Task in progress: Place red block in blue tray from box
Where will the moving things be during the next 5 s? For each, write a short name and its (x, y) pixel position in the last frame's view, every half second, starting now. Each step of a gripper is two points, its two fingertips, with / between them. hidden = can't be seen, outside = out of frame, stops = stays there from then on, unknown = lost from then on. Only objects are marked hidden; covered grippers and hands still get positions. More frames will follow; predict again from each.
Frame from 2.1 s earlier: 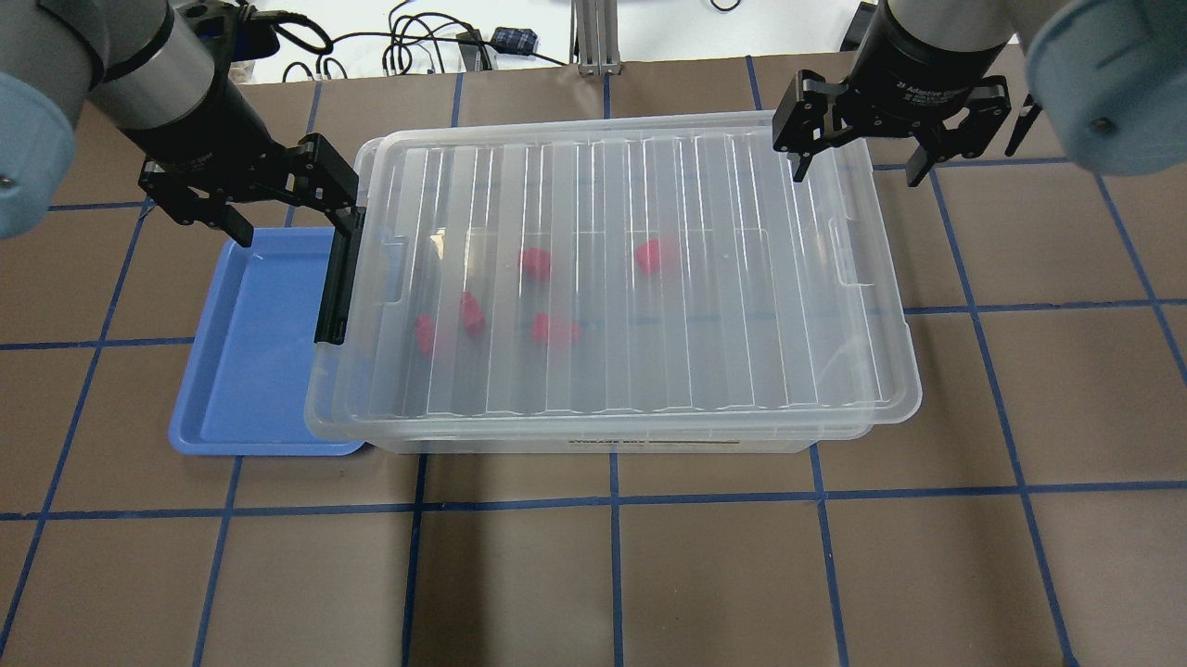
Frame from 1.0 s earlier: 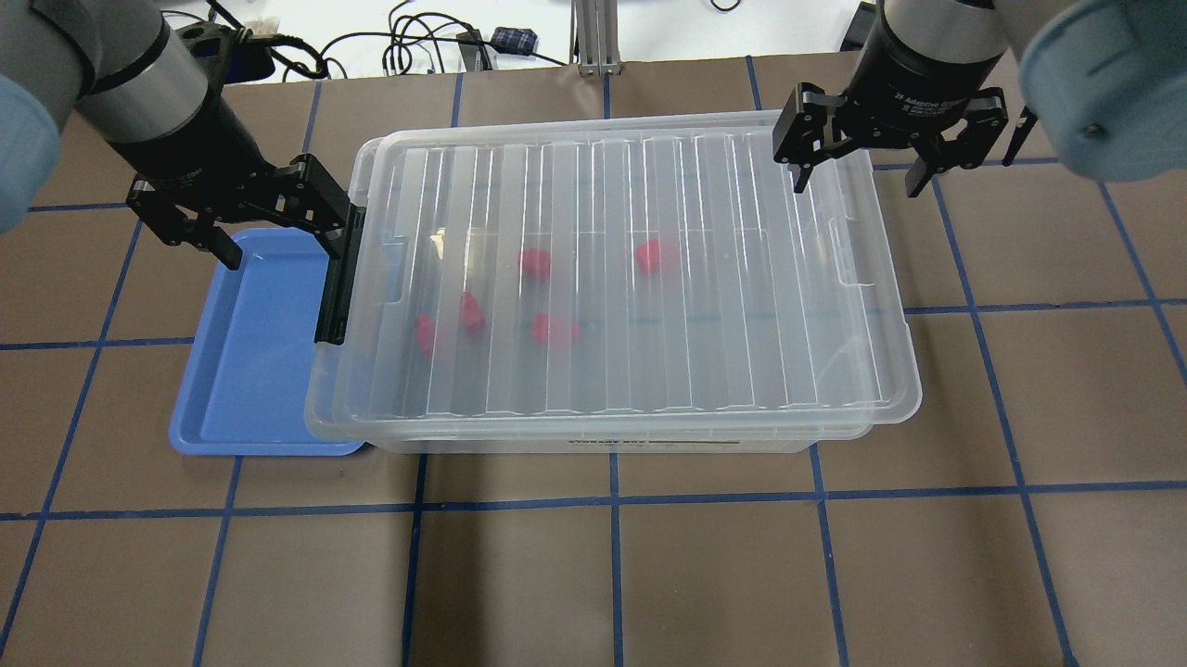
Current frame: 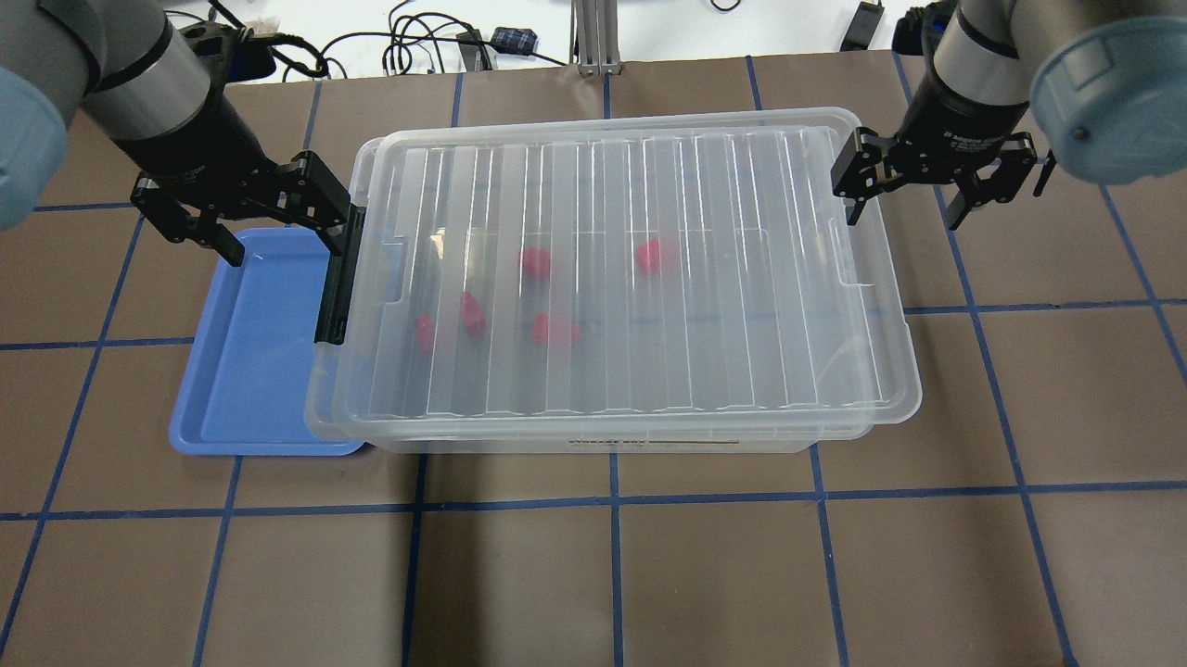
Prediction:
clear plastic box lid: (612, 271) (612, 271) (613, 271) (628, 270) (659, 269) (694, 268) (743, 267) (787, 269) (813, 271) stops
robot's left gripper: (245, 258)/(337, 248) (245, 251)/(337, 241) (247, 255)/(339, 241) (249, 256)/(340, 242) (250, 257)/(341, 242) (253, 257)/(343, 242) (267, 246)/(355, 232) (298, 236)/(383, 224) (346, 239)/(426, 228) (396, 266)/(463, 257) (417, 294)/(473, 286)
robot's right gripper: (854, 217)/(945, 223) (868, 251)/(951, 255) (871, 258)/(952, 261) (883, 261)/(965, 262) (904, 260)/(986, 258) (945, 258)/(1027, 254) (993, 256)/(1076, 250) (1042, 259)/(1127, 253) (1065, 262)/(1151, 255) (1072, 246)/(1159, 239) (1106, 207)/outside

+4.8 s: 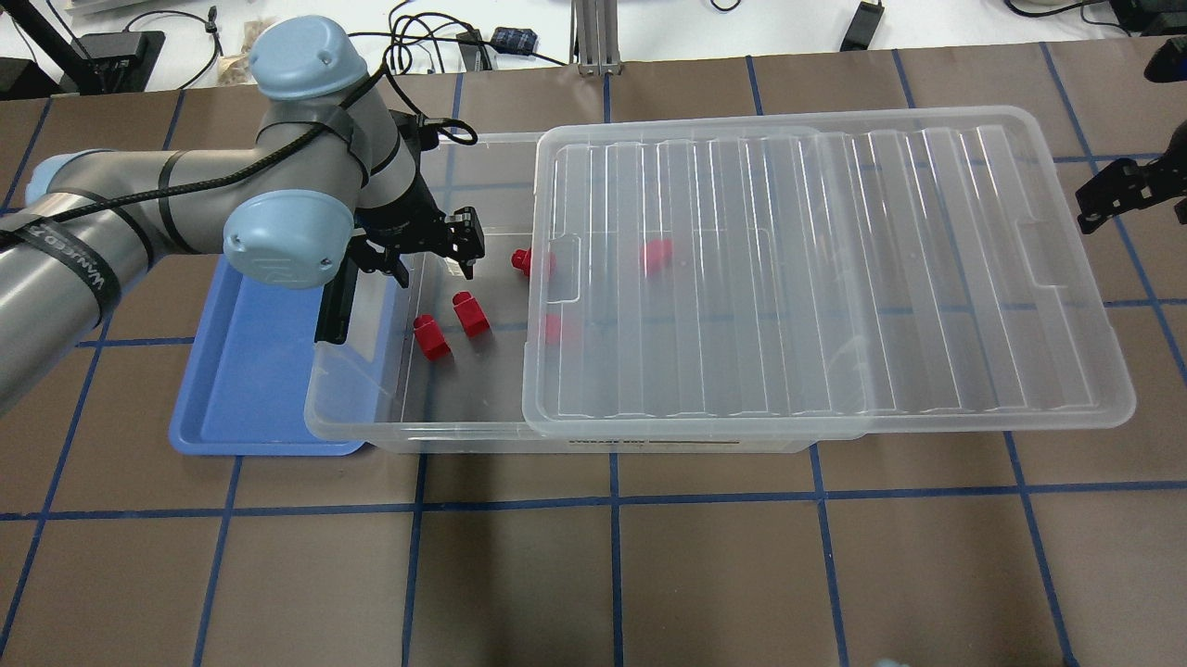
red block: (471, 313) (471, 313) (471, 313) (471, 313) (468, 306) (464, 299) (443, 256) (383, 206) (227, 215) (226, 249) (250, 287)
robot's left gripper: (409, 282)/(468, 273) (425, 303)/(479, 294) (442, 311)/(493, 301) (447, 321)/(496, 311) (460, 327)/(494, 320) (464, 312)/(482, 308) (444, 273)/(464, 268) (379, 218)/(401, 212) (219, 221)/(241, 216) (213, 274)/(232, 271) (250, 306)/(267, 305)
robot's right gripper: (1088, 224)/(1178, 216) (1148, 177)/outside (1167, 142)/outside (984, 134)/(1103, 140) (903, 147)/(1019, 157) (877, 154)/(990, 164) (868, 156)/(981, 166) (868, 156)/(981, 167) (872, 156)/(986, 165) (874, 156)/(988, 165) (883, 158)/(999, 164)

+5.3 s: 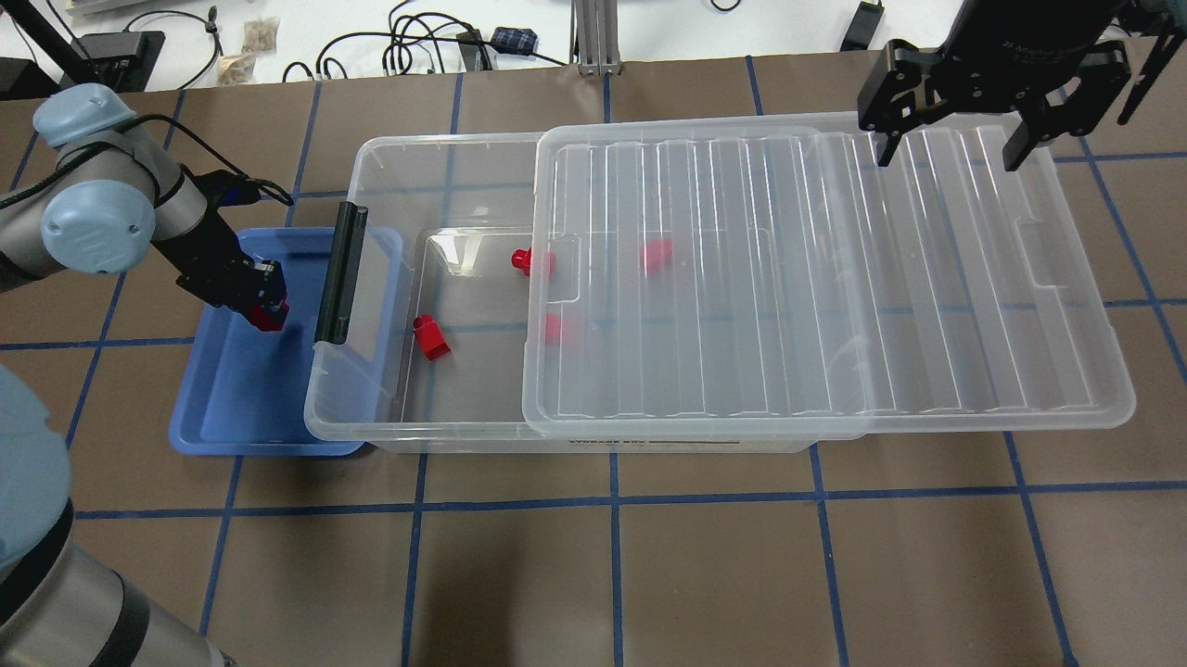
robot's left gripper: (264, 322)/(280, 322) (247, 322)/(293, 320) (190, 265)/(254, 264) (154, 220)/(234, 215) (213, 219)/(302, 218) (262, 262)/(354, 266) stops
robot's right gripper: (887, 156)/(1003, 162) (897, 157)/(1014, 160) (894, 160)/(1011, 164) (893, 160)/(1010, 164) (884, 163)/(1000, 169) (883, 164)/(997, 169) (907, 161)/(1022, 162) (1048, 173)/(1154, 171) (1116, 218)/outside (1117, 253)/outside (1104, 265)/(1185, 260)

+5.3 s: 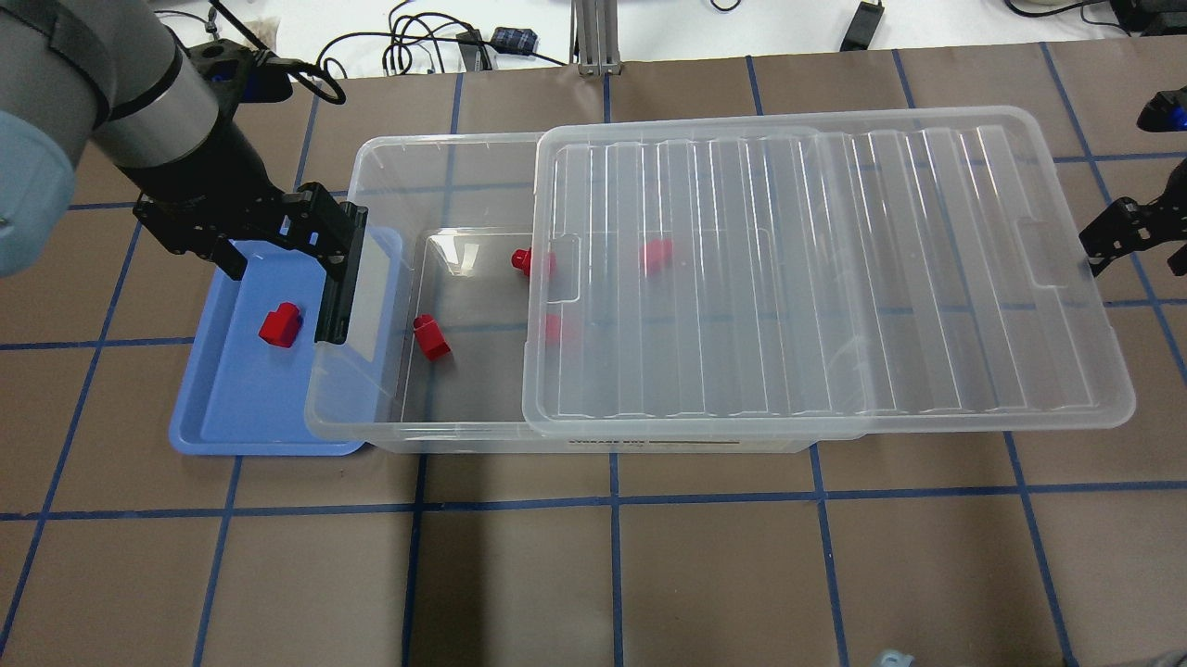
clear plastic box lid: (814, 271) (784, 269) (755, 268) (725, 267) (696, 269) (666, 270) (647, 271) (633, 271) stops
robot's right gripper: (1089, 271)/(1172, 268) (1069, 269)/(1151, 266) (1030, 265)/(1111, 262) (995, 261)/(1077, 260) (968, 263)/(1050, 263) (933, 265)/(1014, 267) (923, 270)/(1005, 272) (905, 269)/(986, 272) (909, 258)/(991, 259) (947, 193)/(1040, 193) (889, 175)/(995, 182)

